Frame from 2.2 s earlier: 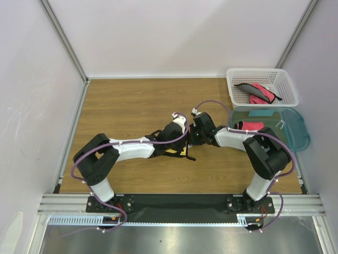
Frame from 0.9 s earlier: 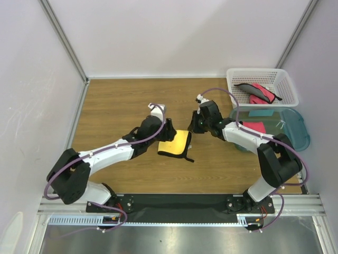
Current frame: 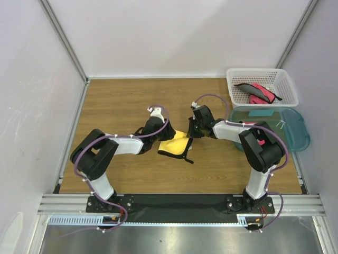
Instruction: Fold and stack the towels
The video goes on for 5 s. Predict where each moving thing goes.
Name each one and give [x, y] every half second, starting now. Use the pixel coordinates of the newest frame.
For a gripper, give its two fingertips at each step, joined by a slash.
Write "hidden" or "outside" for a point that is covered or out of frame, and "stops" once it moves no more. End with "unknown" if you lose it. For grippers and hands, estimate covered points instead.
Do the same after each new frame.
robot's left gripper: [168, 133]/[175, 132] [166, 132]/[173, 131] [165, 132]/[172, 130] [165, 132]/[171, 130] [165, 133]/[171, 130] [165, 133]/[171, 130] [164, 133]/[170, 130] [164, 134]/[172, 132] [158, 126]/[171, 125] [143, 140]/[156, 138] [143, 143]/[155, 141]
robot's right gripper: [187, 136]/[187, 136] [181, 136]/[183, 136] [180, 148]/[183, 148] [176, 149]/[183, 148] [179, 150]/[185, 150] [182, 152]/[184, 152] [184, 152]/[185, 152] [183, 155]/[189, 155] [184, 141]/[195, 142] [182, 145]/[192, 145] [183, 143]/[185, 143]

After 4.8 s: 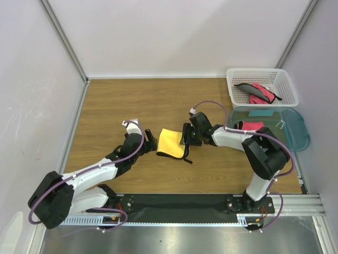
yellow towel with black trim: [172, 144] [176, 141] [191, 135] [218, 127] [239, 123] [249, 122] [248, 122] [252, 121] [254, 122] [251, 123] [248, 123]
robot's left gripper: [143, 141]/[156, 139] [142, 143]/[155, 141] [140, 141]/[153, 139] [143, 139]/[157, 138] [140, 139]/[153, 137] [132, 136]/[146, 133] [133, 135]/[147, 132] [135, 134]/[148, 131] stops
robot's right gripper: [181, 143]/[188, 144] [183, 142]/[183, 142] [197, 127]/[197, 127] [223, 120]/[223, 120] [247, 114]/[247, 114] [257, 114]/[257, 114] [253, 117]/[253, 117] [265, 110]/[265, 110] [261, 116]/[261, 116] [264, 125]/[264, 125] [261, 121]/[261, 121]

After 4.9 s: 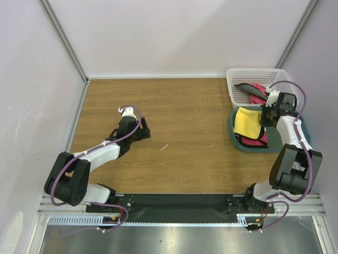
robot's right gripper: [261, 122]/[261, 122] [259, 124]/[259, 124] [260, 124]/[269, 126] [258, 123]/[265, 125] [255, 122]/[262, 124] [255, 118]/[258, 119] [257, 116]/[257, 116] [258, 117]/[258, 117] [253, 121]/[264, 124] [251, 131]/[262, 137] [252, 128]/[260, 136]

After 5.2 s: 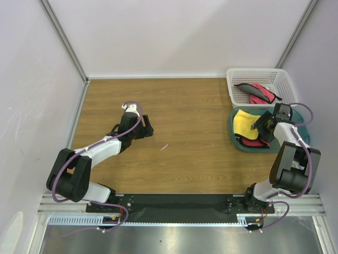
yellow towel with black trim: [247, 125] [247, 125] [247, 124] [247, 124] [248, 122] [250, 118] [250, 116] [249, 124] [250, 130] [252, 133] [251, 133]
robot's right gripper: [253, 128]/[261, 137] [253, 132]/[258, 137] [256, 130]/[258, 132] [254, 129]/[258, 134] [256, 129]/[256, 129] [260, 117]/[260, 117] [258, 111]/[258, 111] [257, 122]/[257, 122] [260, 138]/[261, 138] [257, 116]/[270, 121] [246, 128]/[253, 133]

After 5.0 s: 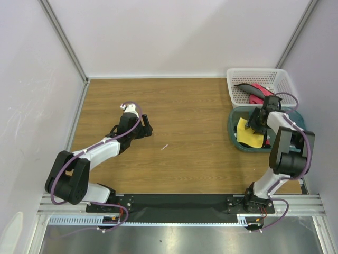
grey and pink towel: [258, 93] [258, 93] [257, 93] [257, 93] [255, 93] [256, 86] [223, 78] [207, 97] [202, 105] [203, 106] [193, 123]
robot's left gripper: [138, 131]/[151, 129] [137, 126]/[151, 124] [136, 119]/[151, 118] [136, 118]/[150, 117] [135, 118]/[149, 117] [139, 109]/[153, 110] [162, 89]/[175, 97] [174, 92]/[184, 102] [175, 90]/[185, 100] [182, 92]/[182, 92] [168, 121]/[168, 121]
robot's right gripper: [247, 128]/[254, 132] [253, 97]/[269, 104] [252, 89]/[269, 88] [253, 87]/[268, 85] [252, 92]/[257, 91] [256, 72]/[256, 72] [228, 61]/[228, 61] [204, 86]/[204, 86] [200, 89]/[200, 89] [202, 91]/[202, 91] [195, 108]/[195, 108]

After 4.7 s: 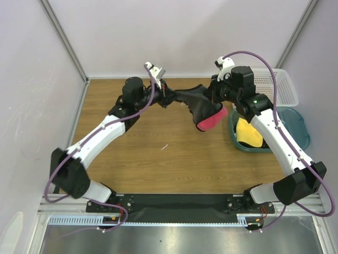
grey and pink towel: [203, 107] [186, 134] [175, 126] [170, 128] [169, 146] [170, 136] [169, 132] [168, 133] [167, 134] [166, 133] [163, 129]
robot's left gripper: [180, 94]/[180, 94] [161, 130]/[161, 130] [152, 123]/[152, 123] [139, 124]/[139, 124] [138, 135]/[138, 135] [148, 123]/[148, 123] [148, 121]/[148, 121] [144, 129]/[144, 129] [143, 131]/[143, 131] [143, 130]/[143, 130] [138, 122]/[138, 122]
robot's right gripper: [205, 93]/[205, 93] [190, 121]/[190, 121] [177, 110]/[177, 110] [171, 114]/[171, 114] [172, 131]/[172, 131] [176, 121]/[177, 120] [175, 120]/[187, 115] [169, 134]/[181, 129] [170, 144]/[177, 139] [177, 141]/[177, 141] [183, 127]/[183, 127]

